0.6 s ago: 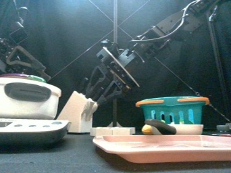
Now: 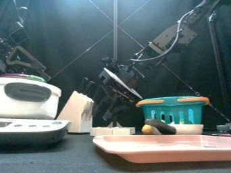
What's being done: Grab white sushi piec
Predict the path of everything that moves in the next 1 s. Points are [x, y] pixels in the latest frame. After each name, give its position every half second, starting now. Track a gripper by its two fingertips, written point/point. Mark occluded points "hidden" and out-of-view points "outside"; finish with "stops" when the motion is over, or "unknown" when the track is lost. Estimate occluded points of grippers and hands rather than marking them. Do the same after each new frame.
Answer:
right gripper: [93, 115]/[105, 120] [92, 129]/[104, 132] [94, 130]/[102, 133]

